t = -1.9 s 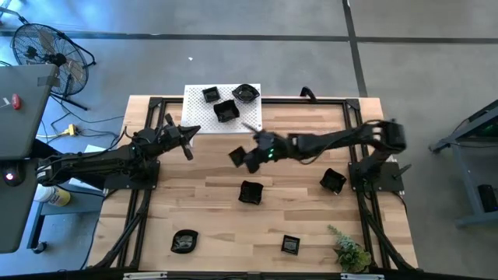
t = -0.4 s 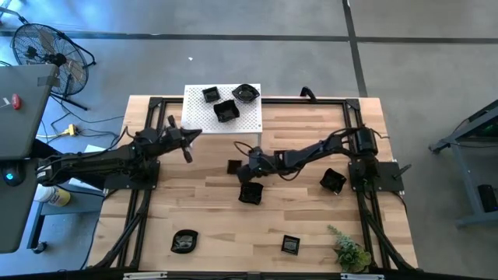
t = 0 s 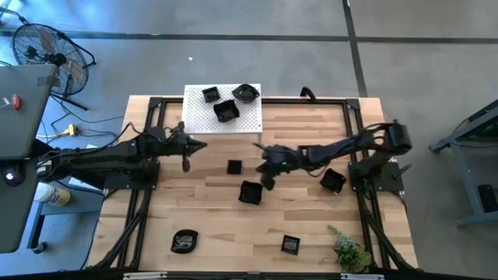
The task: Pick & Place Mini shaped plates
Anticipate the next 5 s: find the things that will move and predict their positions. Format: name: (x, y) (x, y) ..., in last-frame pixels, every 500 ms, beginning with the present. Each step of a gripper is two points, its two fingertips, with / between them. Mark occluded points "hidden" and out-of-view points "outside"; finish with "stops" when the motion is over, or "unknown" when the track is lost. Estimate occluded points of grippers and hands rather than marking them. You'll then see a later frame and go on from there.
small black square plate: (234, 167) (234, 167) (234, 167) (234, 167) (235, 167) (235, 164) (232, 149) (223, 126) (214, 102) (212, 92) (211, 92)
robot's left gripper: (207, 144)/(207, 144) (221, 162)/(221, 162) (231, 170)/(231, 173) (235, 172)/(235, 176) (234, 173)/(234, 175) (237, 175)/(237, 175) (232, 144)/(232, 144) (210, 98)/(210, 98) (209, 91)/(209, 91) (211, 93)/(211, 93) (212, 97)/(212, 97)
robot's right gripper: (256, 170)/(256, 169) (276, 159)/(277, 159) (280, 158)/(280, 158) stops

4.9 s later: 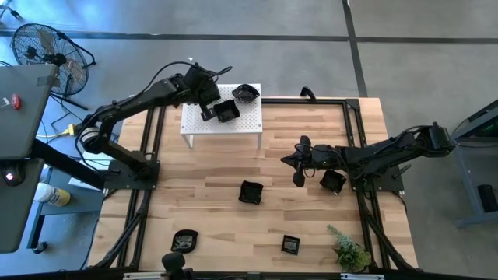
robot's left gripper: (212, 96)/(212, 96) (209, 93)/(210, 97) (213, 99)/(213, 100) (213, 125)/(213, 125) (212, 167)/(212, 168) (225, 178)/(226, 183) (237, 181)/(240, 186) (238, 183)/(242, 188) (239, 185)/(241, 187) (240, 185)/(240, 185) (238, 187)/(241, 191)

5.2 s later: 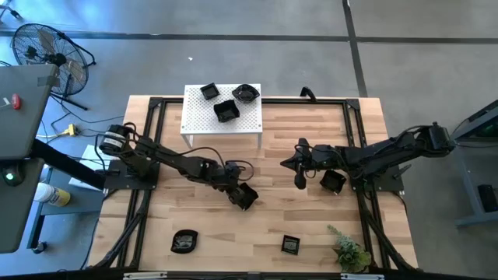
black wavy square dish: (244, 196) (236, 178) (229, 141) (224, 114) (223, 103) (223, 103) (225, 106) (226, 110) stops
robot's left gripper: (238, 187)/(240, 189) (237, 173)/(237, 173) (219, 121)/(219, 121) (215, 96)/(215, 96) (218, 95)/(218, 95) (217, 95)/(218, 95) (220, 97)/(220, 98) (220, 99)/(222, 100) (216, 99)/(218, 101) (227, 132)/(227, 133) (222, 143)/(222, 144)
robot's right gripper: (280, 164)/(280, 164) (281, 164)/(281, 164) (281, 164)/(281, 164) (281, 164)/(281, 164) (281, 164)/(281, 164) (281, 164)/(281, 164) (281, 164)/(281, 164) (281, 164)/(281, 164) (281, 165)/(281, 165) (282, 169)/(282, 169) (291, 195)/(291, 194)

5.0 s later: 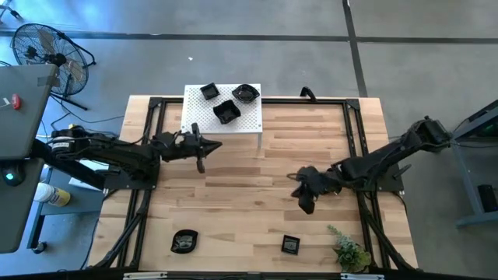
small black square plate: (290, 245) (290, 245) (292, 242) (293, 238) (293, 236) (292, 236) (291, 237) (290, 237) (268, 212) (244, 172) (240, 170)
robot's right gripper: (291, 195)/(291, 194) (298, 233)/(299, 229) (293, 241)/(294, 235) (293, 237)/(294, 234) (295, 234)/(296, 230) (293, 233)/(294, 228) (294, 234)/(295, 228) (293, 231)/(293, 231) (276, 208)/(276, 208) (250, 171)/(250, 171) (245, 167)/(246, 167)

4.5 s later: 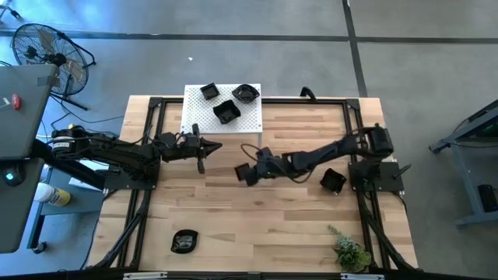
small black square plate: (244, 172) (240, 170) (237, 169) (237, 169) (237, 169) (237, 168) (237, 168) (240, 162) (231, 123) hidden hidden
robot's left gripper: (222, 145)/(222, 145) (222, 145)/(222, 145) (223, 148)/(223, 148) (231, 161)/(231, 162) (237, 172)/(237, 174) (238, 171)/(239, 177) (237, 174)/(237, 175) (242, 170)/(242, 170) (236, 128)/(236, 128) (213, 89)/(213, 89) (210, 90)/(210, 90)
robot's right gripper: (250, 171)/(250, 171) (245, 167)/(246, 167) (241, 169)/(243, 167) (262, 161)/(262, 160) (276, 149)/(276, 149) (285, 149)/(285, 149) stops

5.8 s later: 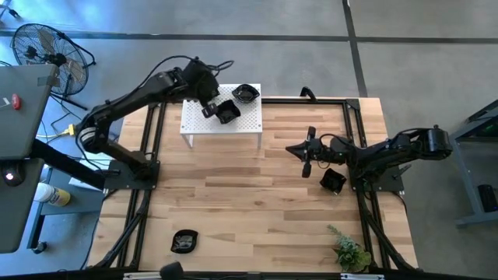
black wavy square dish: (333, 181) (333, 181) (333, 181) (333, 181) hidden hidden hidden hidden (293, 174) (267, 167) (266, 168)
robot's left gripper: (212, 93)/(213, 94) (220, 106)/(220, 106) (221, 118)/(221, 118) stops
robot's right gripper: (286, 149)/(286, 149) (286, 151)/(286, 151) (288, 151)/(288, 151) (310, 180)/(312, 176) (323, 190)/(327, 186) (323, 194)/(329, 187) (326, 194)/(329, 191) (317, 195)/(317, 194) (285, 182)/(286, 182) (264, 177)/(264, 176) (267, 169)/(268, 162)

